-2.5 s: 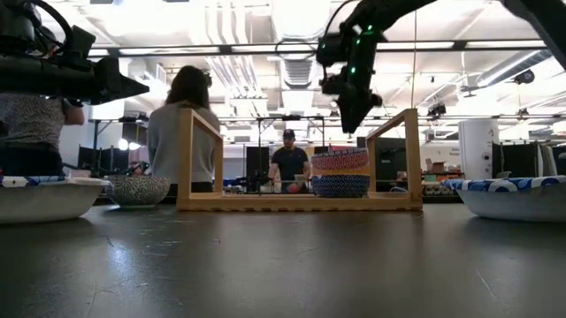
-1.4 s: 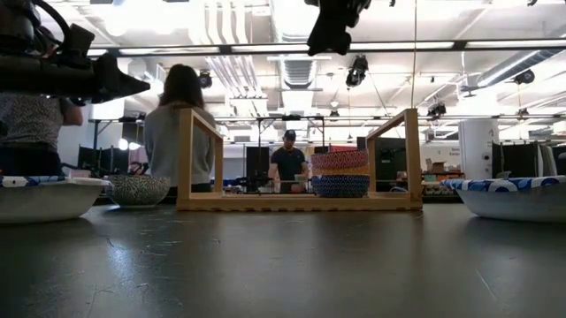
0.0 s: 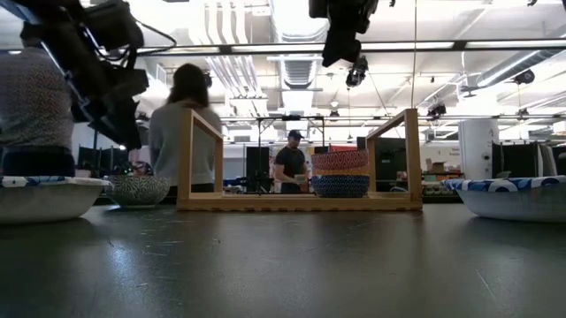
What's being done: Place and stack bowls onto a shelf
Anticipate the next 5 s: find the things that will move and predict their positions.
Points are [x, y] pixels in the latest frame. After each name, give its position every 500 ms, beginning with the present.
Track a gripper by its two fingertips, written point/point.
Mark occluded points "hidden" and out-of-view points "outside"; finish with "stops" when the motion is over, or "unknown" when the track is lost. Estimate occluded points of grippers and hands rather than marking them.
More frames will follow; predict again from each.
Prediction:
black-and-white patterned bowl: [137, 191] [138, 190] [142, 187] [142, 190] [137, 188] [132, 186] [142, 166] [174, 116] [207, 72] [238, 70] [241, 141]
left gripper: [130, 150]/[140, 148] [125, 179]/[134, 178] [136, 186]/[140, 183] [142, 180]/[146, 180] [141, 185]/[144, 183] [140, 189]/[142, 186] [151, 169]/[154, 166] [183, 114]/[185, 109] [212, 66]/[215, 61] [227, 71]/[231, 65] [222, 147]/[226, 142]
right gripper: [323, 65]/[327, 67] [325, 66]/[330, 68] [325, 66]/[330, 68] [326, 66]/[330, 68] [327, 68]/[332, 70] [329, 69]/[333, 71] [330, 70]/[334, 72] [330, 70]/[334, 72] [332, 70]/[336, 72] [340, 73]/[345, 75] [350, 89]/[356, 90]

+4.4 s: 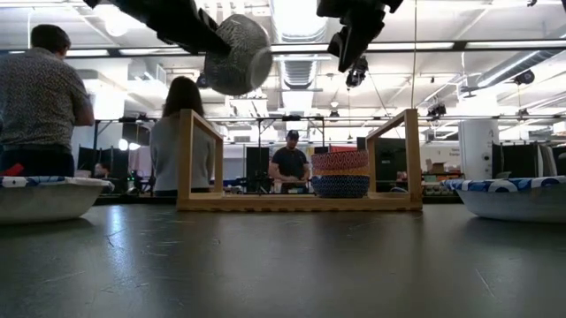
black-and-white patterned bowl: [238, 55] [240, 132] [245, 177] [247, 181] [250, 191] [250, 191] [250, 191] [250, 191] [253, 190] [259, 188] [265, 186]
left gripper: [228, 55]/[232, 49] [223, 137]/[226, 132] [220, 188]/[225, 184] [219, 192]/[225, 186] [203, 178]/[220, 173] [195, 127]/[208, 121] [188, 64]/[197, 60] [183, 48]/[189, 43] [177, 43]/[183, 38] [172, 43]/[178, 38] [167, 43]/[173, 37]
right gripper: [339, 71]/[343, 72] [348, 85]/[354, 87] [357, 106]/[363, 106] [356, 104]/[363, 104] [350, 103]/[356, 104] [324, 105]/[330, 107] [309, 131]/[320, 141] [302, 159]/[313, 168] [296, 171]/[307, 178] [300, 175]/[309, 181] [304, 179]/[311, 183]

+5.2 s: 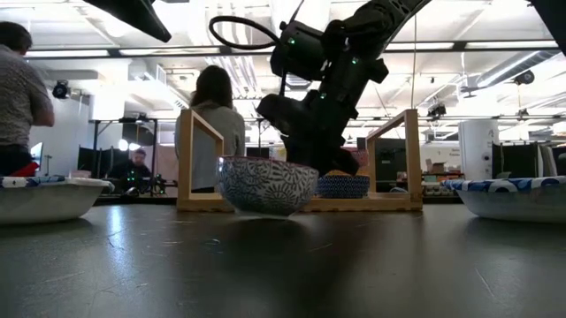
black-and-white patterned bowl: [268, 185] [291, 136] [315, 124] [340, 137] [333, 141] [335, 146] stops
right gripper: [306, 181]/[312, 185] [317, 131]/[322, 134] [333, 119]/[338, 121] [353, 133]/[358, 134] [345, 137]/[350, 138] [342, 142]/[348, 141] [341, 138]/[349, 138] [343, 122]/[351, 126] [375, 126]/[384, 130] [426, 146]/[436, 147] [478, 165]/[488, 164]

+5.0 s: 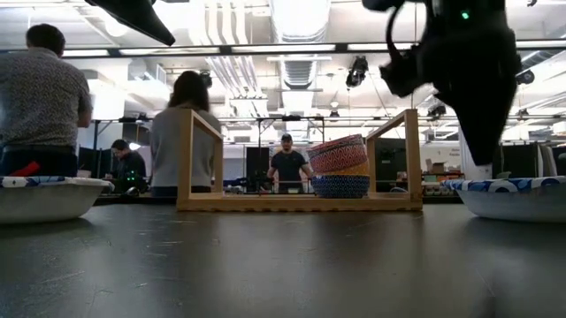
blue-rimmed paper bowl: [522, 198] [508, 190] [485, 176] [360, 99] [303, 65] [290, 60] [286, 56] [277, 42] [260, 21] [258, 29] [263, 71]
left gripper: [169, 47]/[175, 41] [169, 45]/[175, 39] [168, 43]/[174, 37] [186, 29]/[202, 27] [205, 17]/[222, 18] [223, 5]/[236, 10] [234, 0]/[243, 3] [237, 0]/[243, 0] outside outside [255, 43]/[255, 40]
right gripper: [478, 165]/[488, 164] [484, 185]/[491, 188] [468, 178]/[474, 181] [387, 72]/[391, 78] [349, 27]/[353, 34] [340, 22]/[344, 29] [335, 16]/[340, 24] [334, 9]/[341, 19] outside outside [330, 13]/[336, 17]

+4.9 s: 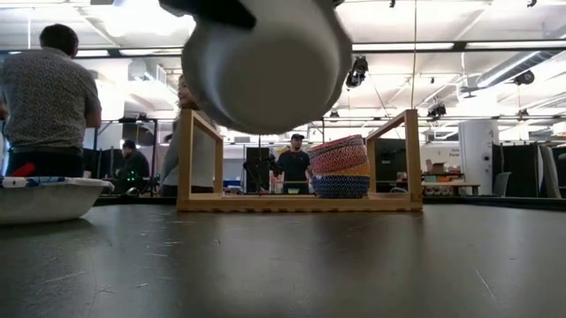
blue-rimmed paper bowl: [266, 58] [251, 123] [247, 145] [252, 166] [256, 180] [256, 184] [257, 188] stops
left gripper: [254, 25]/[253, 21] [262, 117]/[263, 113] [263, 140]/[264, 136] [268, 166]/[270, 161] [275, 175]/[277, 170] [283, 160]/[286, 155] [291, 145]/[295, 141] [295, 102]/[298, 89] [293, 42]/[297, 29] [291, 22]/[296, 14] [286, 30]/[292, 19]
right gripper: [330, 4]/[335, 8] [333, 49]/[340, 53] [347, 58]/[352, 61] [351, 62]/[357, 64] [364, 65]/[370, 67] [391, 68]/[397, 70] [417, 71]/[423, 73] [498, 74]/[505, 76] outside outside outside

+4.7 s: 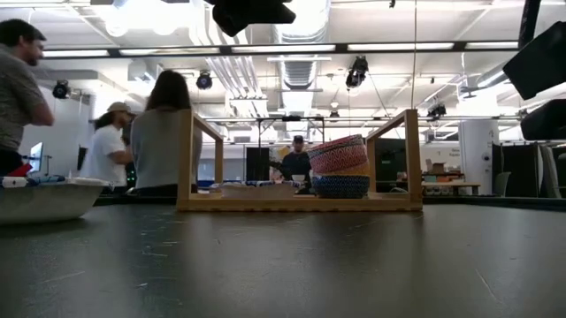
blue-rimmed paper bowl: hidden hidden hidden [412, 171] [318, 126] [291, 92] [289, 96] [282, 111] [270, 137] [262, 149] [259, 149]
left gripper: [291, 24]/[296, 16] [283, 35]/[289, 22] [276, 46]/[282, 27] [268, 61]/[275, 40] [264, 78]/[272, 65] [264, 78]/[266, 67] [263, 81]/[265, 74] [261, 93]/[263, 86] [252, 119]/[254, 113] [243, 138]/[246, 133] [239, 138]/[242, 133]
right gripper: outside outside outside [405, 131]/[413, 133] [348, 97]/[354, 98] [325, 67]/[332, 69] [326, 63]/[334, 65] [339, 51]/[350, 58] [371, 54]/[379, 66] [400, 69]/[409, 76] [406, 56]/[413, 66]

